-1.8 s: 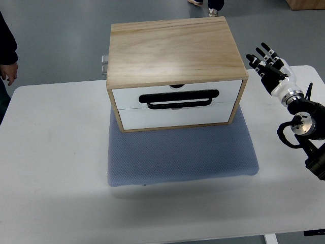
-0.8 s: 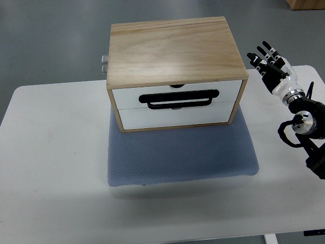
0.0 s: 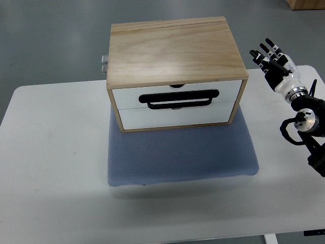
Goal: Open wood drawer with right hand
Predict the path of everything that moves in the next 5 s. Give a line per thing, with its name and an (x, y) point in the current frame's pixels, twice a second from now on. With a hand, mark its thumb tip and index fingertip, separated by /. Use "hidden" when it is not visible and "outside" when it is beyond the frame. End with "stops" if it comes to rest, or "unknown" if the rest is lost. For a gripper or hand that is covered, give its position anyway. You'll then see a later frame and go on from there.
right black and white robot hand: (251, 52)/(267, 40) (253, 52)/(269, 40) (267, 28)/(285, 11) (263, 7)/(272, 0) (234, 18)/(226, 1) (212, 60)/(183, 28) (208, 94)/(170, 63) (200, 111)/(165, 83) (190, 120)/(158, 94) (191, 124)/(162, 96) (195, 126)/(168, 98)

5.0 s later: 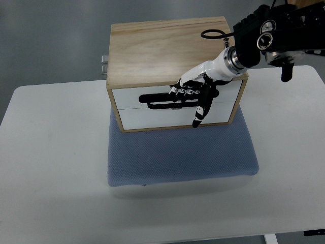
white-fronted wooden drawer with black handle: (177, 95) (178, 98) (178, 107) (179, 110) stops
right black and white robot hand: (195, 126)/(168, 98) (198, 133)/(169, 107) (205, 152)/(170, 130) (209, 159)/(170, 137) (210, 162)/(171, 139) (211, 166)/(171, 142) (207, 163)/(168, 140) (204, 162)/(165, 138) (201, 161)/(159, 136) (181, 102)/(150, 77) (156, 24)/(144, 1)

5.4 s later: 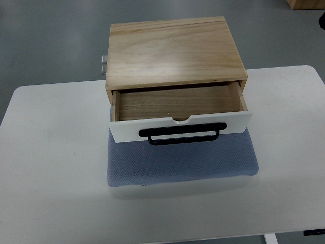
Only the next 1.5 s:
right black and white robot hand: outside outside (273, 13)/(281, 0) (263, 23)/(277, 16)

